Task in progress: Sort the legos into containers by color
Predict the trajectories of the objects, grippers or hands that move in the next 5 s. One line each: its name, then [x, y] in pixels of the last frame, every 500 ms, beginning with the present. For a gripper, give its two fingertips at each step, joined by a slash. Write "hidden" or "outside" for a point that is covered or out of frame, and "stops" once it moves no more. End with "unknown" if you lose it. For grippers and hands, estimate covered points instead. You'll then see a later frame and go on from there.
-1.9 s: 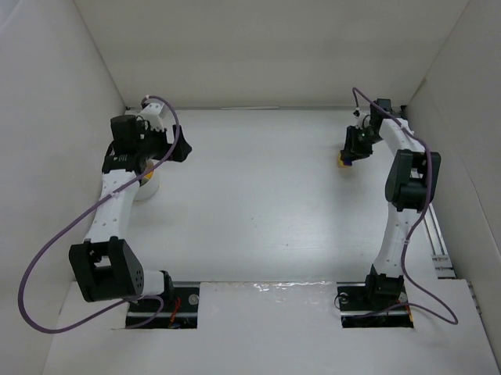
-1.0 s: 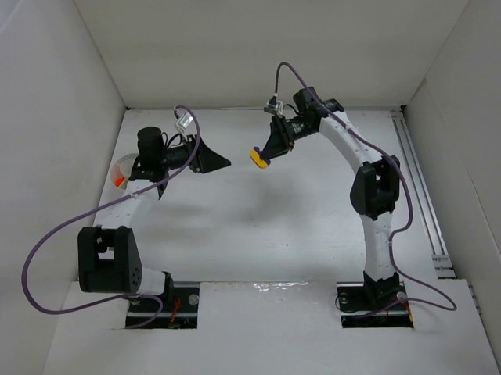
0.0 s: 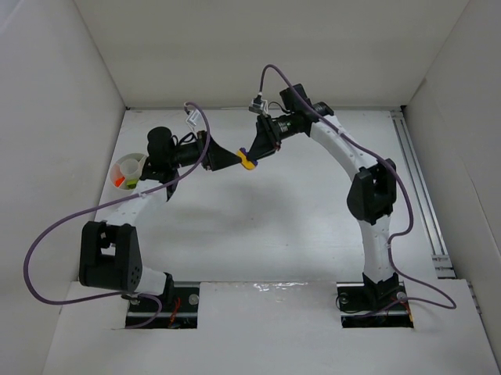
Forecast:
yellow rounded lego: [245, 161] [243, 162] [243, 165] [231, 167] hidden hidden hidden hidden hidden hidden [147, 167]
dark blue lego plate: [249, 157] [247, 159] [250, 156] [271, 138] stops
robot's left gripper: [236, 155]/[241, 158] [238, 157]/[241, 159] [238, 159]/[240, 160] [228, 167]/[231, 168] [162, 143]/[171, 143] [139, 152]/[149, 151] [139, 153]/[148, 152] [137, 154]/[147, 153] [137, 155]/[146, 153] [137, 154]/[146, 152] [137, 161]/[152, 159]
robot's right gripper: [246, 159]/[246, 161] [243, 162]/[243, 163] [243, 161]/[244, 161] [270, 139]/[271, 139] [264, 144]/[268, 143] stops

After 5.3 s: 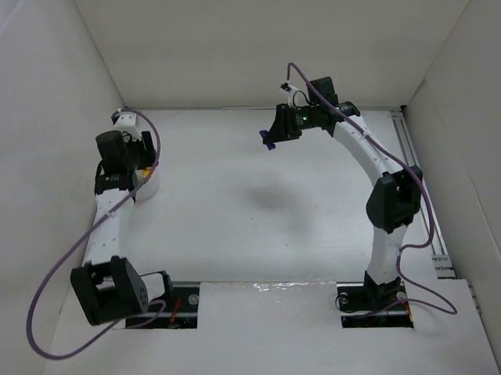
dark blue lego plate: [267, 140] [251, 168] [240, 186] [236, 190] [235, 192] [235, 192] [235, 192] [236, 191] [235, 193] [223, 201] hidden
robot's left gripper: [138, 152]/[155, 151] [186, 159]/[195, 170] [199, 170]/[203, 184] [218, 179]/[219, 194] [228, 178]/[227, 192] [230, 182]/[229, 192] [230, 185]/[229, 191] [231, 186]/[230, 191] [232, 187]/[231, 192] [217, 197]/[216, 201] [174, 186]/[173, 190]
robot's right gripper: [263, 142]/[267, 141] [255, 157]/[256, 156] [238, 192]/[239, 190] [233, 195]/[233, 192] [233, 196]/[233, 193] [233, 196]/[233, 193] [233, 196]/[234, 193] [234, 196]/[235, 193] [233, 197]/[235, 191] [260, 152]/[268, 149] [268, 138]/[278, 136]

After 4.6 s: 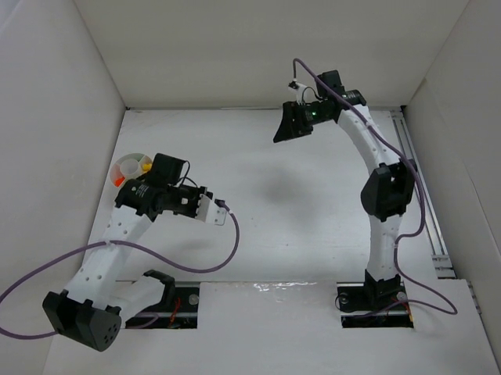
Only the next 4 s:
dark blue lego plate: [216, 203] hidden hidden [128, 162] [128, 164] [130, 168] hidden hidden hidden
robot's left gripper: [204, 199]/[203, 203] [160, 181]/[159, 185] [127, 167]/[126, 171] [118, 158]/[118, 163] [120, 158]/[120, 162] [122, 158]/[121, 163] [127, 147]/[126, 159] [141, 98]/[161, 123] [206, 148]/[225, 158]
robot's right gripper: [273, 141]/[283, 139] [268, 137]/[278, 135] [262, 141]/[272, 138] [261, 141]/[271, 139] [261, 142]/[271, 139] [261, 142]/[271, 139] [261, 142]/[271, 139] [273, 140]/[287, 138] [312, 143]/[331, 145]

